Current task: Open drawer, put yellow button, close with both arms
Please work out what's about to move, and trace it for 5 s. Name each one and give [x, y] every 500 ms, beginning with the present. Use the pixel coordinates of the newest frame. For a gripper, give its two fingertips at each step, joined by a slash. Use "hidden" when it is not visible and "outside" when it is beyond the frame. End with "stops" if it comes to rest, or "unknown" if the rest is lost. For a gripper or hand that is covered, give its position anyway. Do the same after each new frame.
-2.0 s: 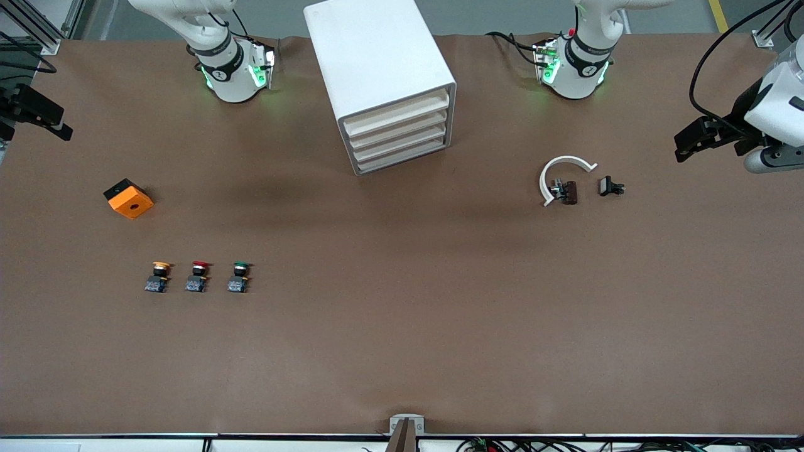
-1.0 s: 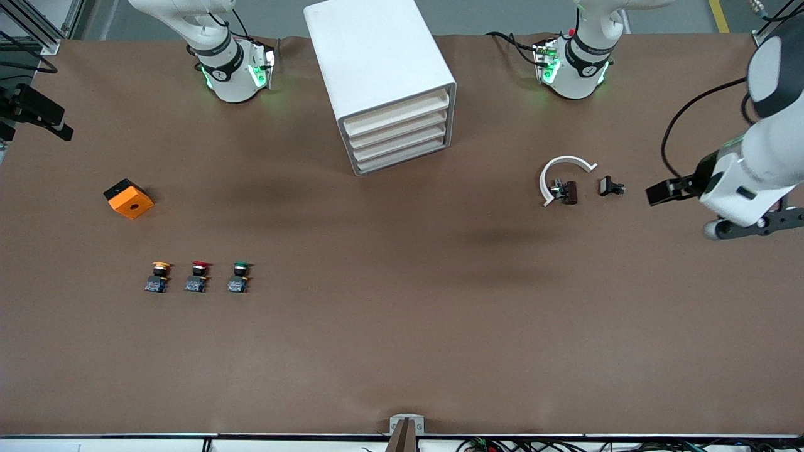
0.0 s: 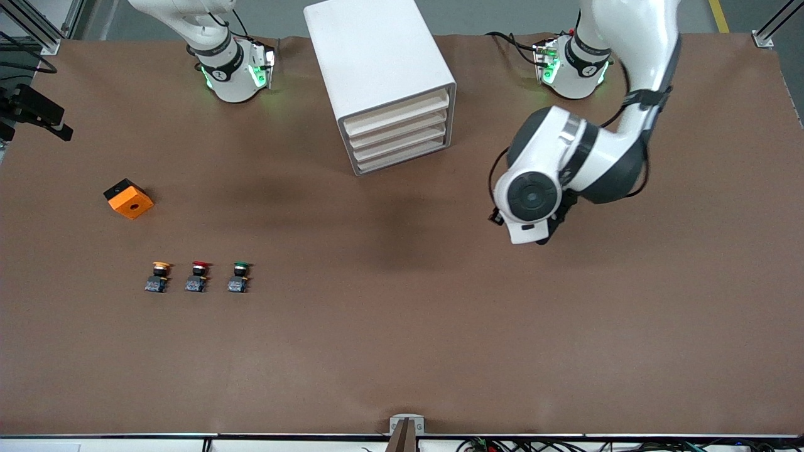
yellow push button: [157, 277] [157, 277] [157, 277] [157, 277] [157, 277] [157, 277] [157, 277] [157, 277] [157, 278] [157, 279] [176, 267]
white drawer: [387, 78] [387, 78] [387, 78] [387, 78] [387, 78] [387, 78] [387, 78] [390, 86] [395, 103] [400, 116] [404, 126]
robot's left gripper: [501, 205]/[521, 172] [471, 190]/[476, 154] [435, 174]/[440, 140] [416, 160]/[419, 128] [409, 136]/[408, 115] [404, 124]/[401, 107] [398, 112]/[397, 105] [398, 108]/[397, 106] [408, 122]/[407, 120] [414, 139]/[413, 137] [418, 153]/[417, 150]
robot's right gripper: [17, 142]/[71, 142] [14, 141]/[68, 141] [14, 145]/[68, 146] [55, 197]/[101, 199] [65, 224]/[108, 227] [81, 253]/[118, 256] [118, 274]/[150, 279] [137, 280]/[167, 286] [143, 280]/[173, 286] [156, 283]/[169, 285] [145, 282]/[159, 285]

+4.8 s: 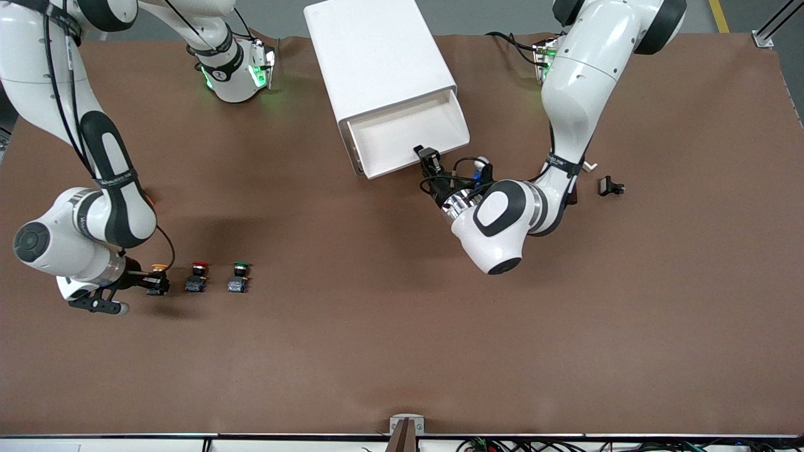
yellow push button: [157, 280] [204, 246] [251, 212] [299, 178] [358, 151] [404, 136] [428, 137] [432, 141] stops
robot's left gripper: [416, 148]/[416, 145] [418, 164]/[417, 159] [434, 203]/[428, 177] [475, 231]/[472, 197] [519, 252]/[533, 216] [564, 252]/[596, 222] [607, 237]/[649, 215] [630, 218]/[675, 202] [623, 208]/[669, 196] [570, 214]/[613, 208] [508, 203]/[549, 198]
robot's right gripper: [152, 285]/[166, 287] [150, 269]/[165, 274] [207, 227]/[222, 236] [288, 185]/[301, 198] [351, 147]/[361, 162] [401, 136]/[407, 151] [419, 133]/[423, 148] [423, 137]/[426, 152] [429, 139]/[431, 154] [421, 129]/[429, 161] [376, 137]/[398, 172]

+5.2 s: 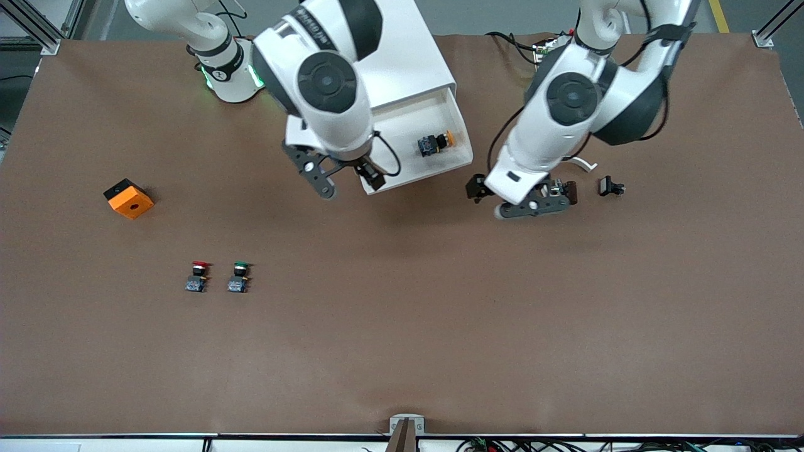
white drawer: [407, 139] [406, 138] [406, 136] [398, 115] [389, 84] stops
robot's left gripper: [476, 198]/[515, 192] [439, 196]/[475, 187] [418, 185]/[452, 176] [400, 161]/[434, 152] [393, 132]/[426, 123] [392, 124]/[425, 113] [405, 161]/[437, 144] [462, 212]/[493, 189] [518, 226]/[542, 197] [514, 227]/[534, 197] [551, 252]/[573, 220]
robot's right gripper: [342, 149]/[370, 181] [251, 176]/[290, 198] [151, 203]/[198, 211] [78, 205]/[126, 204] [48, 197]/[98, 195] [48, 196]/[98, 194] [26, 183]/[79, 182] [12, 170]/[69, 168] [16, 156]/[71, 154] [20, 145]/[74, 142] [22, 142]/[77, 139]

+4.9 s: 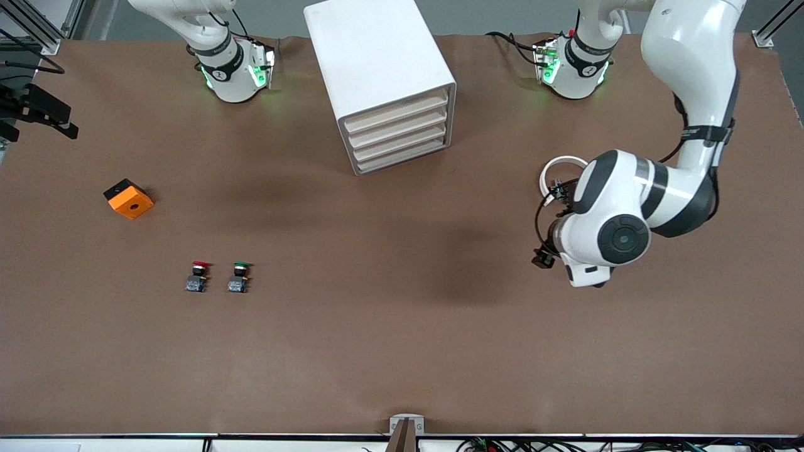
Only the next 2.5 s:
robot's left gripper: [538, 246]/[558, 214] [602, 258]/[633, 231] [663, 238]/[704, 217] [699, 183]/[756, 176] [692, 140]/[749, 136] [689, 141]/[744, 136]

